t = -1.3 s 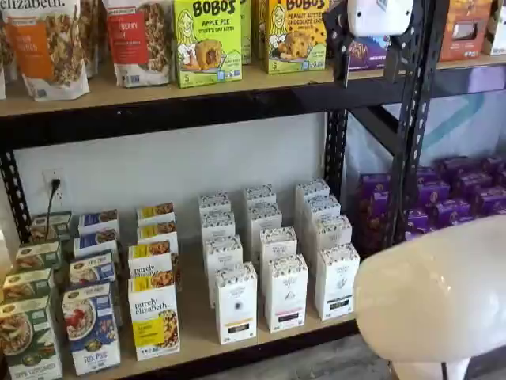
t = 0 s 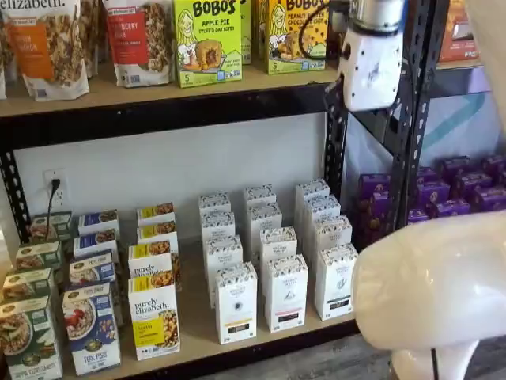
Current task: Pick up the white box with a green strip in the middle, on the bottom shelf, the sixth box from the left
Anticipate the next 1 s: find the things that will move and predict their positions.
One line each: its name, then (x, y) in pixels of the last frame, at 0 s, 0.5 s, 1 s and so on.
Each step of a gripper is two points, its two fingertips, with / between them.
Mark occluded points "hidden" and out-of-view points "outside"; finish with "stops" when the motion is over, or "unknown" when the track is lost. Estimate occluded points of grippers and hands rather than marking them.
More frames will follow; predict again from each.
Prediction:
robot gripper: (338, 147)/(383, 143) (332, 194)/(373, 191) (327, 232)/(364, 226)

